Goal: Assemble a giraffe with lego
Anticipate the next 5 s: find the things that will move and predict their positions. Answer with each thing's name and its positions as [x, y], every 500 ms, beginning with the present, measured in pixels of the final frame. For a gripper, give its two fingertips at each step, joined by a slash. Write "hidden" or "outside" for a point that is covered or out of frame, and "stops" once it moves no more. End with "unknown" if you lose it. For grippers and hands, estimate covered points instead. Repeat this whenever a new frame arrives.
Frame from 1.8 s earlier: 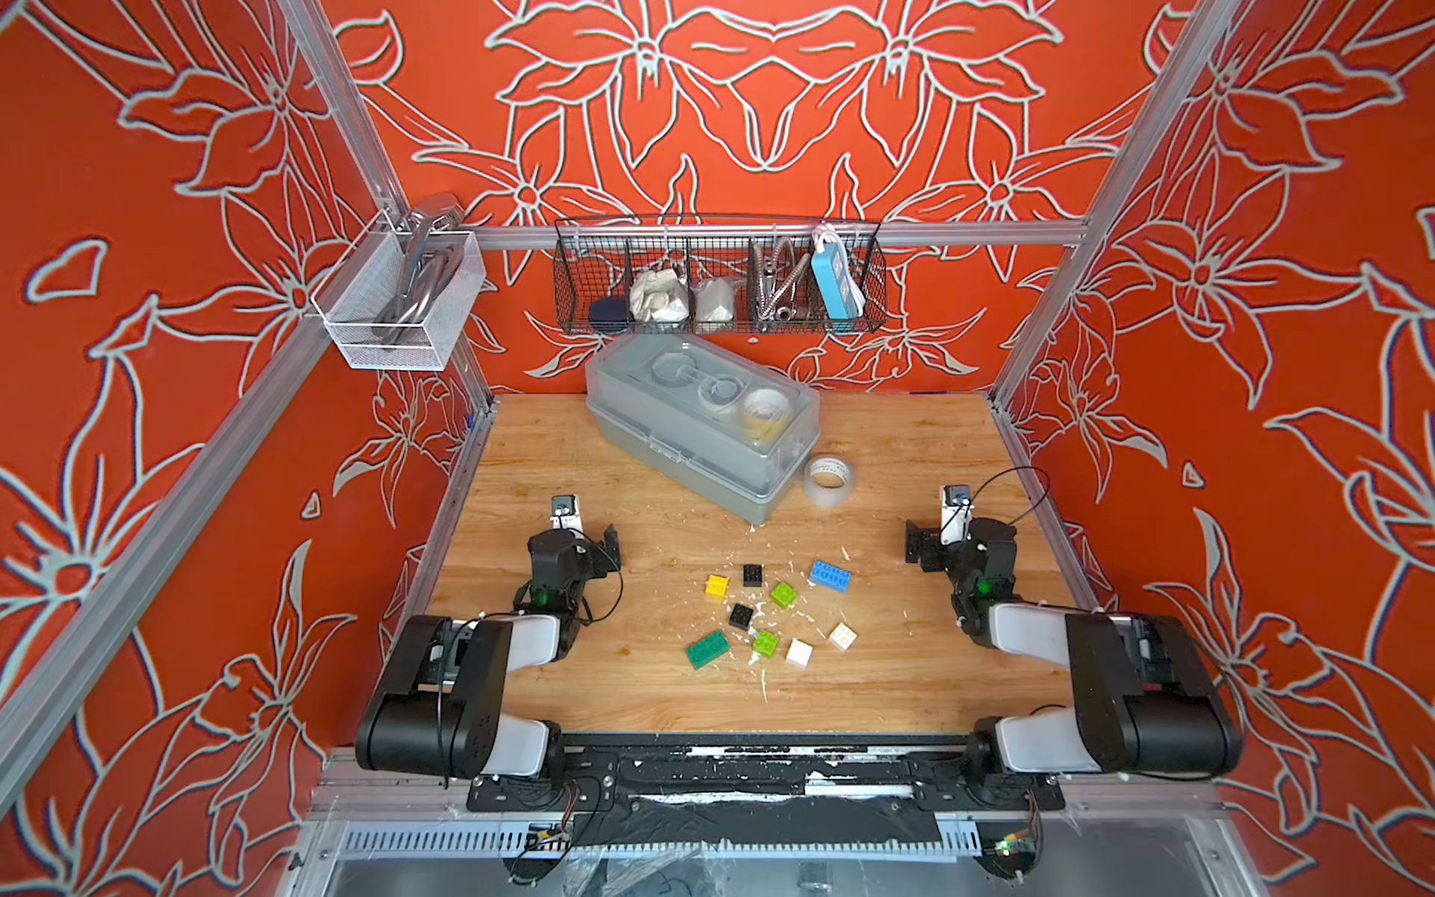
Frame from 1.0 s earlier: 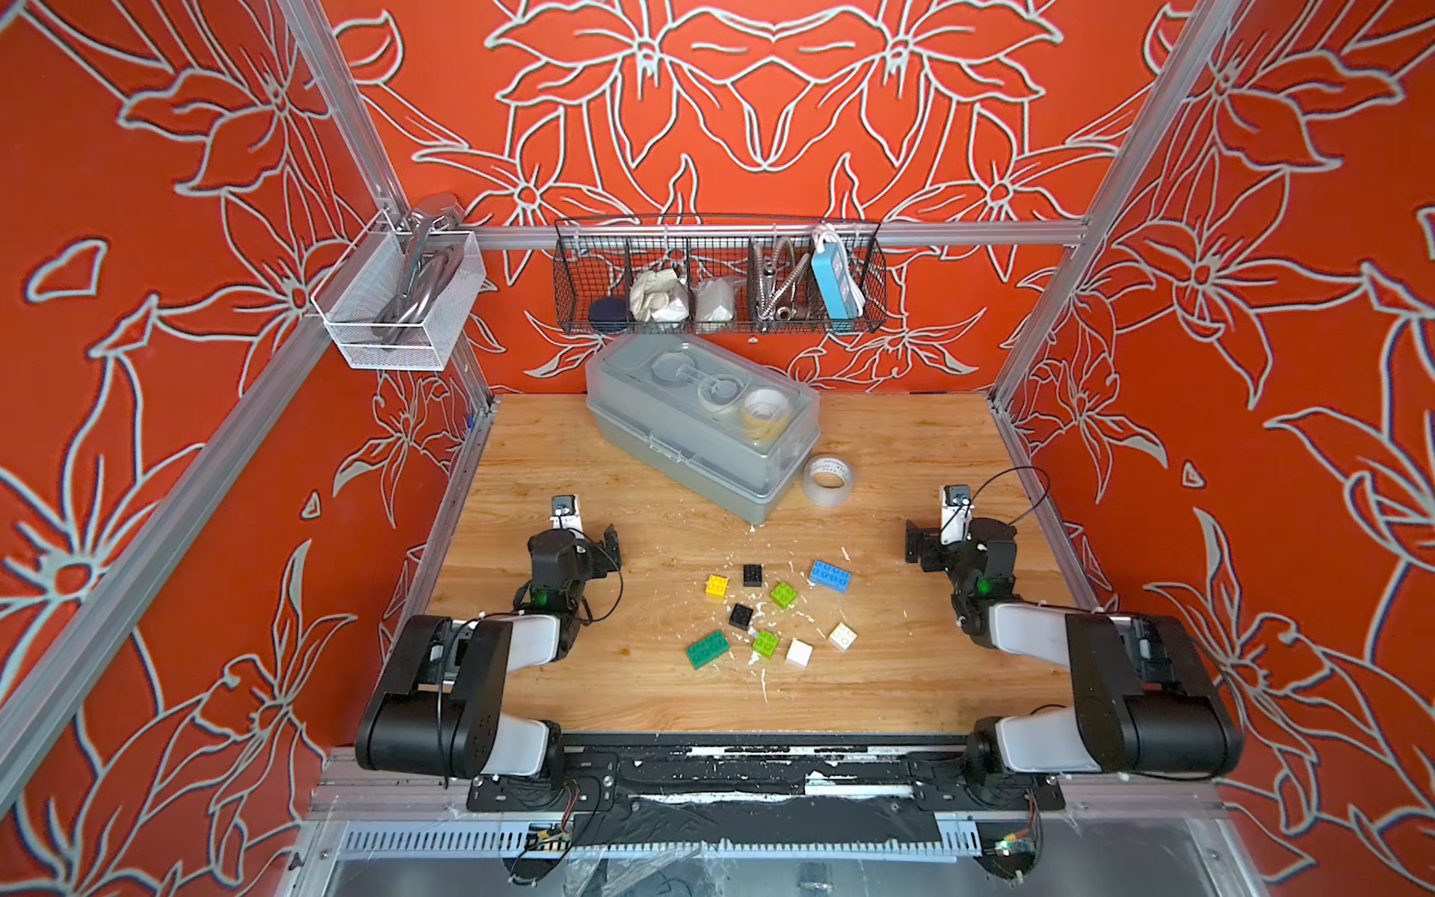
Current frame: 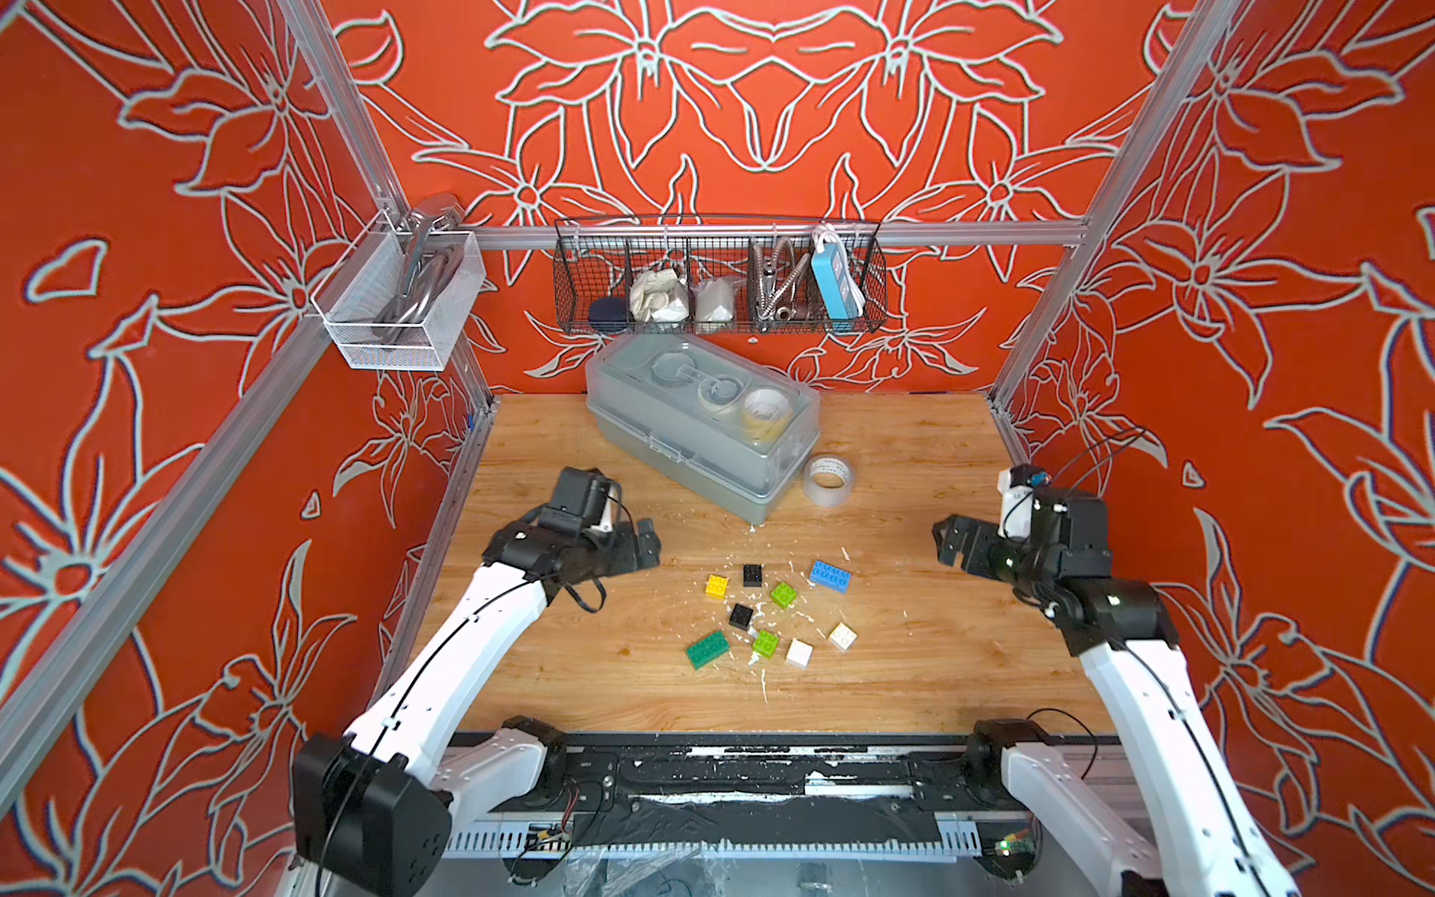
yellow lego brick: [715, 585] [715, 585] [715, 585] [715, 585] [713, 587] [712, 589] [711, 590] [728, 577] [747, 565] [752, 573] [756, 574]
robot's left gripper: [602, 558]/[659, 544] [656, 600]/[715, 590] [684, 589]/[737, 581] [697, 576]/[738, 576] [697, 580]/[731, 581] [705, 583]/[727, 584] [705, 591]/[721, 591] [727, 569]/[742, 569] [743, 570]/[758, 568] stops
robot's right gripper: [935, 526]/[994, 541] [892, 572]/[949, 578] [869, 579]/[923, 580] [858, 557]/[911, 558] [857, 558]/[909, 559] [861, 557]/[910, 558] [871, 551]/[919, 555] [879, 556]/[926, 562] stops

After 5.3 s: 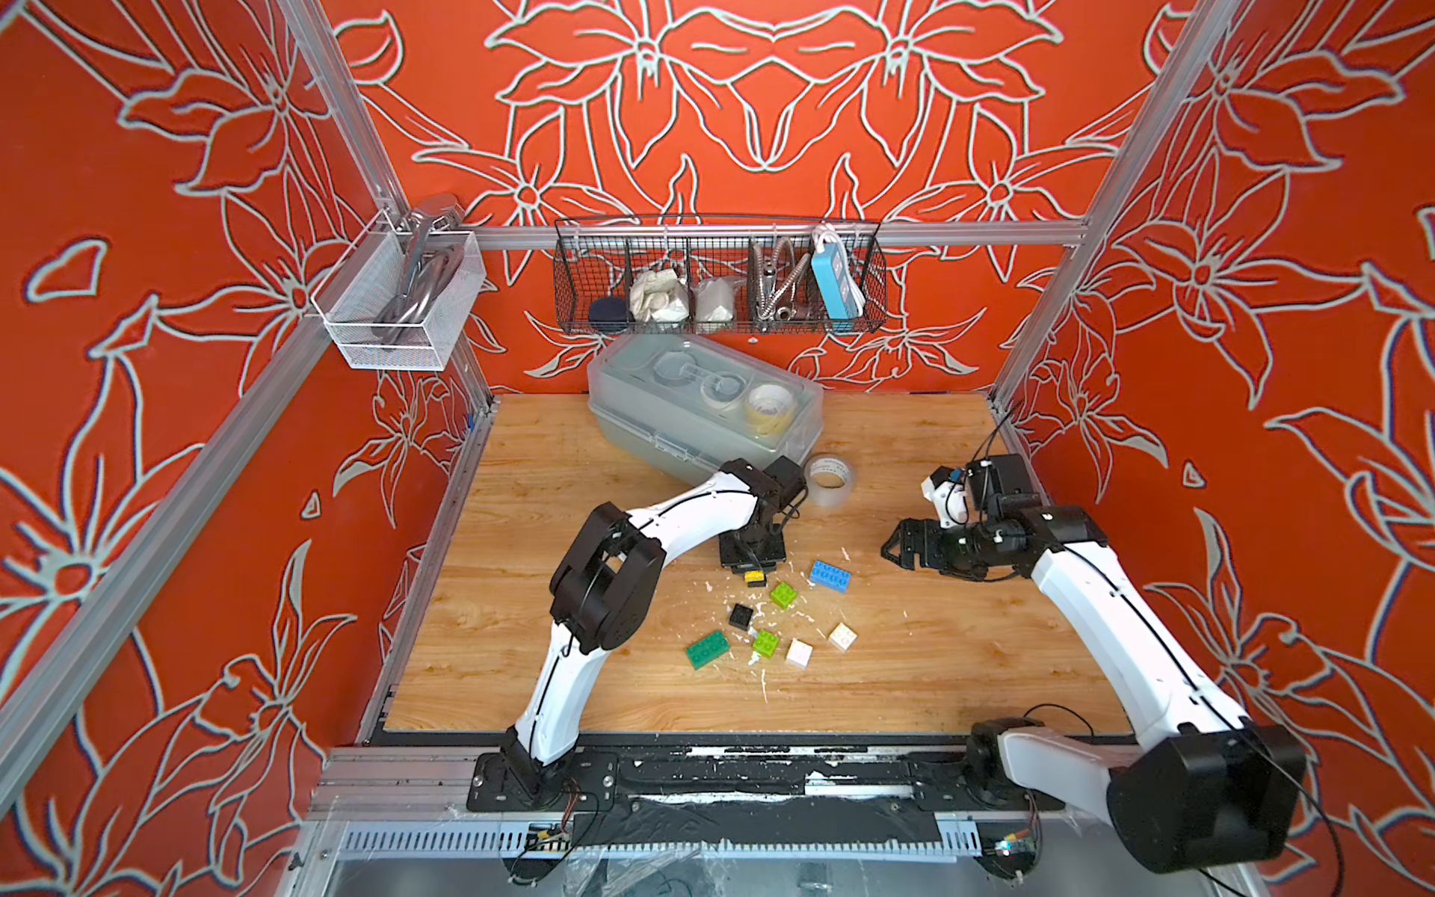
yellow lego brick: [756, 574] [738, 581] [729, 581] [731, 585] [726, 590] [720, 590] [724, 588] [715, 589] [713, 583] [724, 583] [735, 583]
black lego brick: [753, 579] [744, 583] [738, 583] [740, 590] [736, 592] [731, 592] [733, 590] [724, 592] [722, 585] [734, 584] [747, 583]
robot's left gripper: [747, 573]/[762, 572] [731, 578]/[746, 577] [721, 578]/[737, 578] [725, 584]/[740, 584] [721, 591]/[736, 589] [715, 589]/[730, 587] [720, 588]/[735, 585] [710, 592]/[725, 591] [707, 582]/[723, 581] [723, 593]/[738, 590] [733, 584]/[748, 581]
robot's right gripper: [883, 551]/[927, 560] [884, 554]/[928, 564] [884, 555]/[927, 564] [883, 555]/[926, 564] [883, 555]/[926, 564] [884, 555]/[926, 564] [883, 557]/[927, 567] [872, 560]/[919, 568] [855, 564]/[902, 569] [812, 576]/[858, 578] [766, 579]/[808, 580]

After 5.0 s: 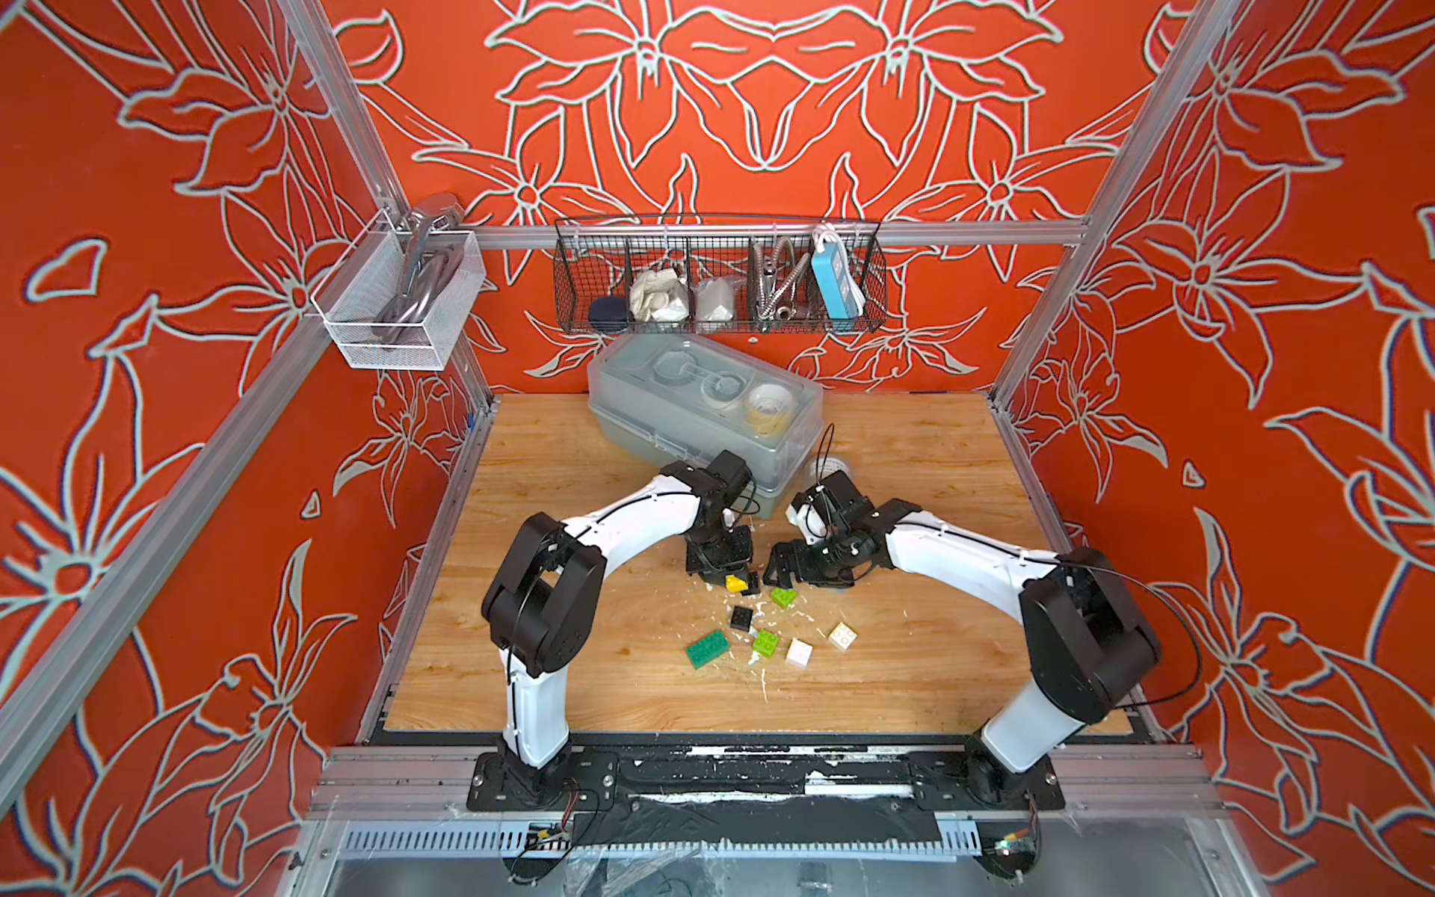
robot's right gripper: [766, 579]/[808, 580] [758, 584]/[798, 586] [764, 583]/[804, 584] [817, 569]/[861, 573] [838, 586]/[883, 591] [850, 581]/[895, 589] [851, 579]/[896, 588] [854, 576]/[898, 587] [856, 574]/[900, 585] [859, 571]/[903, 583] [866, 553]/[910, 566]

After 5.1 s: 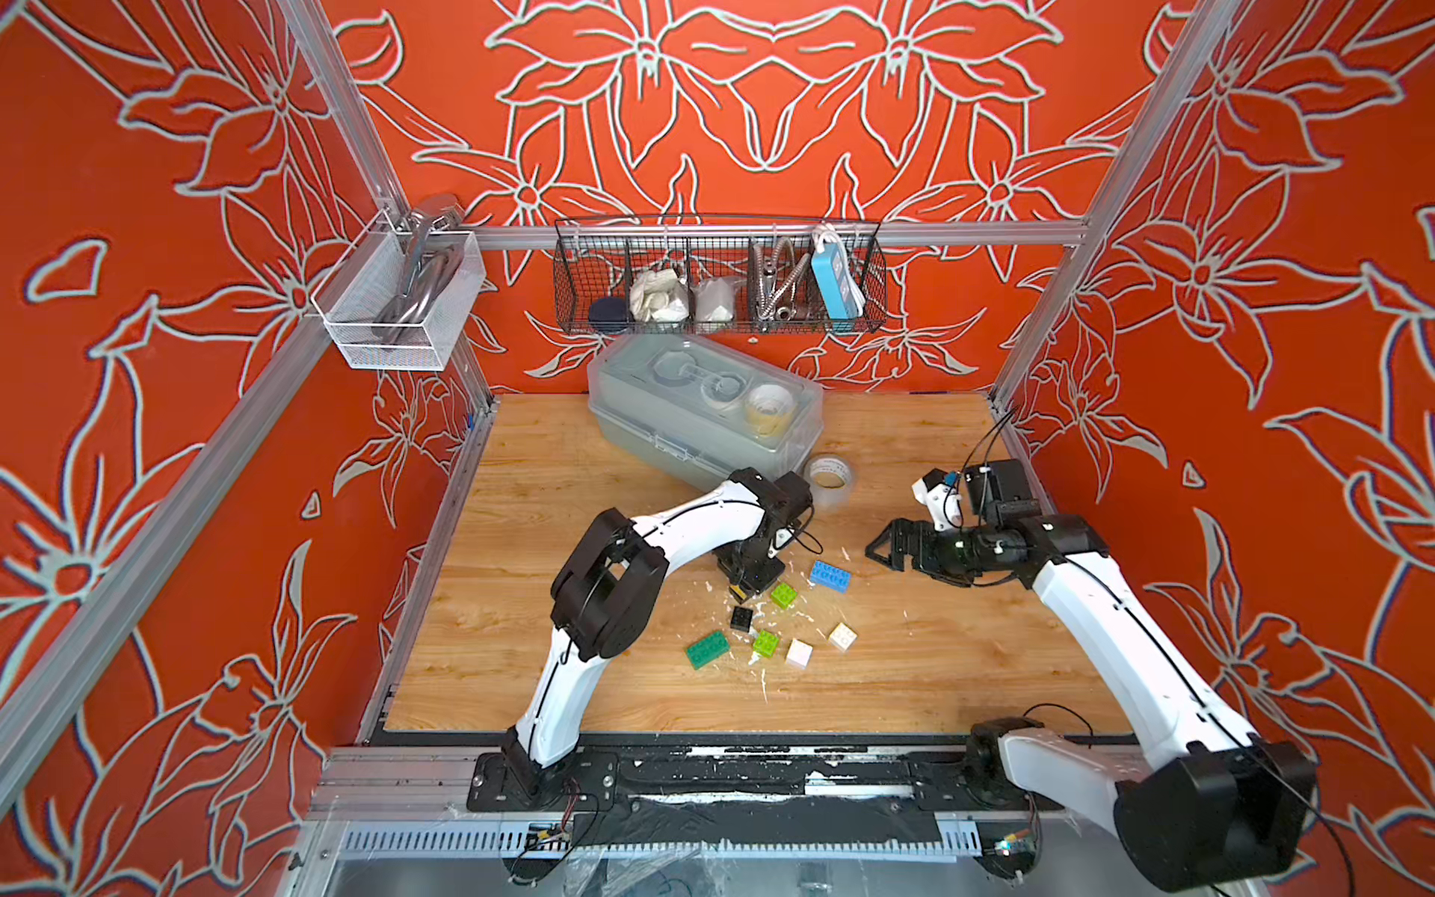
robot's left gripper: [741, 584]/[752, 594] [739, 586]/[750, 596] [734, 587]/[747, 595] [729, 587]/[742, 594] [731, 585]/[742, 594] [734, 590]/[745, 600] [734, 591]/[747, 599] [730, 590]/[744, 596] [713, 604]/[747, 613] [699, 593]/[740, 597] [670, 633]/[713, 629]
robot's right gripper: [868, 551]/[912, 564] [870, 555]/[914, 568] [870, 555]/[914, 569] [869, 554]/[913, 569] [869, 556]/[913, 570] [869, 554]/[913, 569] [870, 555]/[913, 569] [871, 557]/[916, 571] [872, 559]/[916, 572] [853, 583]/[899, 586] [824, 630]/[874, 627]

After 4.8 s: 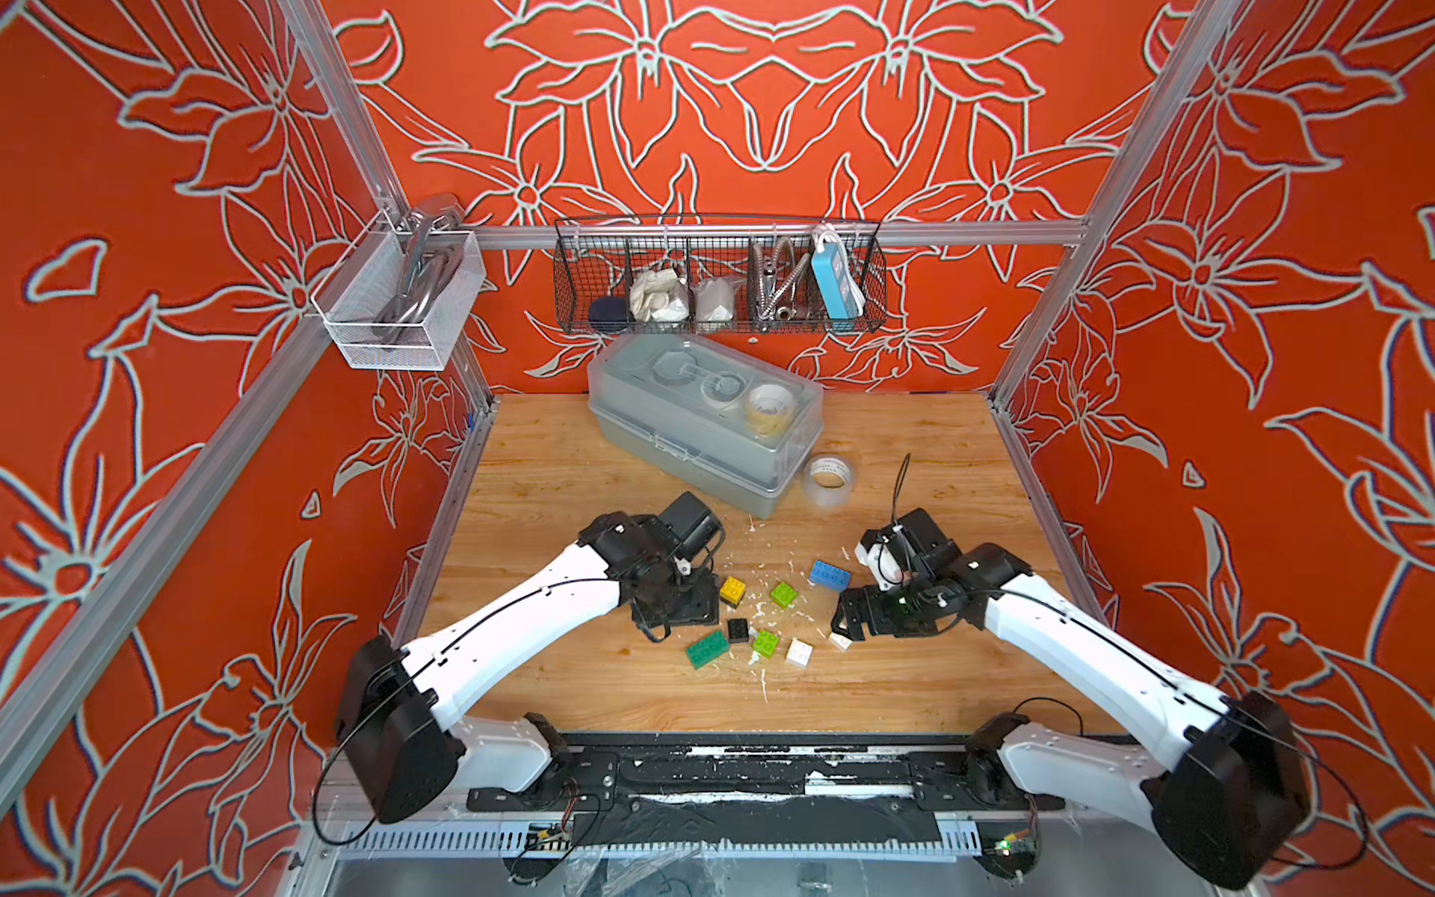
white lego brick: [798, 653] [798, 653] [798, 653] [798, 653] [808, 658] [815, 665] [816, 666] [825, 644] [840, 633] stops
robot's left gripper: [673, 618]/[717, 615] [670, 637]/[711, 633] [659, 635]/[699, 631] [650, 642]/[691, 638] [654, 642]/[694, 639] [661, 640]/[701, 637] [662, 640]/[702, 637] [663, 641]/[702, 637] [671, 642]/[710, 640] stops
robot's right gripper: [834, 628]/[883, 625] [812, 641]/[863, 639] [782, 658]/[829, 658] [774, 650]/[809, 648] [795, 654]/[813, 651] [802, 664]/[827, 657] [806, 664]/[825, 659] [810, 641]/[829, 633] [833, 631]/[848, 618] stops

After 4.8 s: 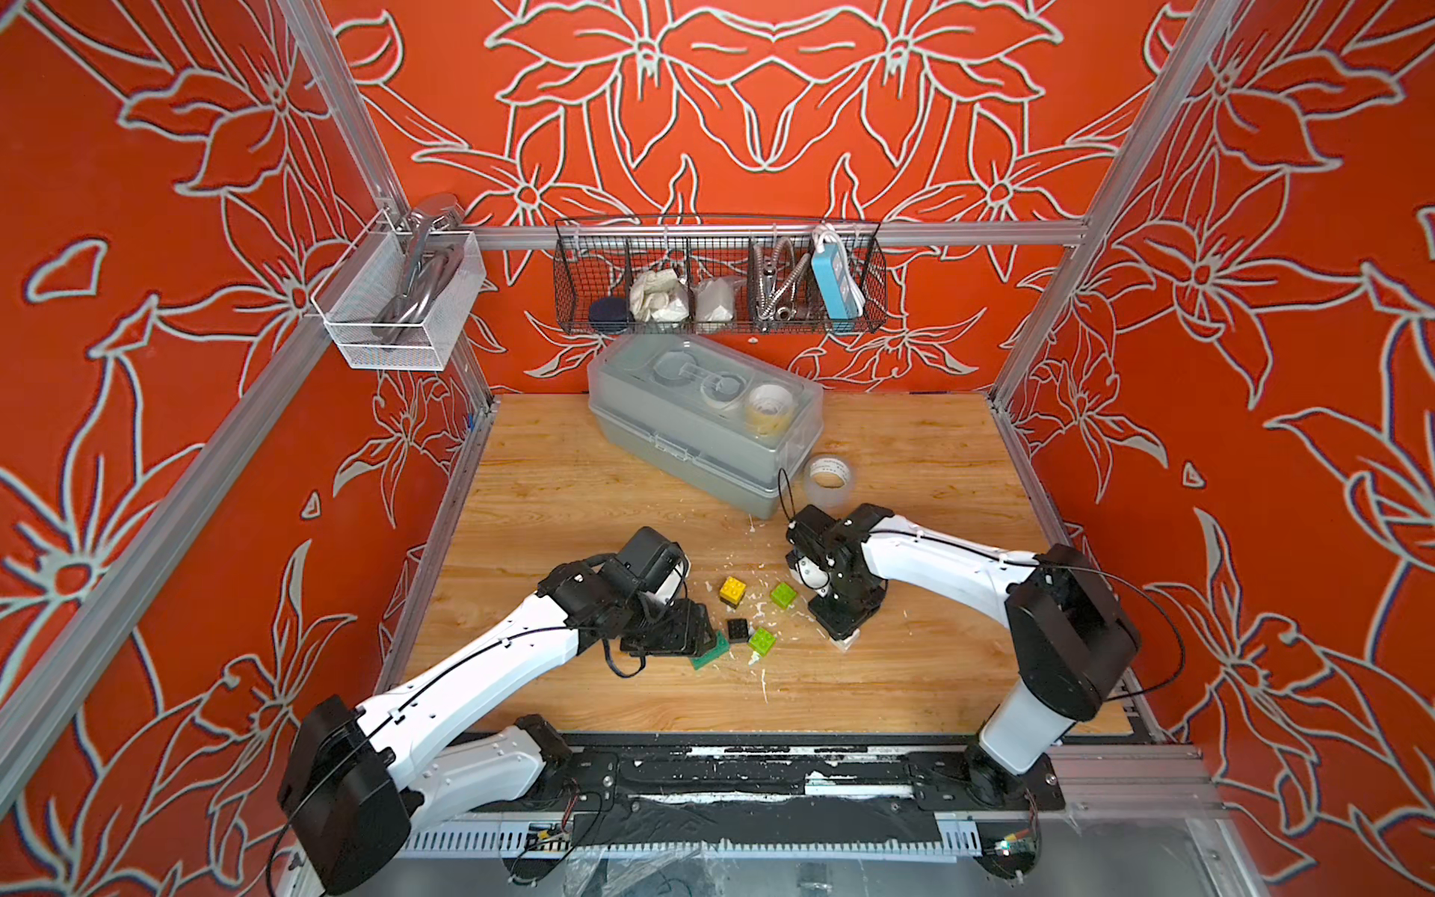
robot's right gripper: [836, 635]/[849, 623] [835, 638]/[849, 627] [837, 646]/[854, 637] [834, 644]/[852, 639] [804, 627]/[825, 622] [792, 619]/[831, 612] [810, 616]/[857, 602] [823, 597]/[867, 588] stops

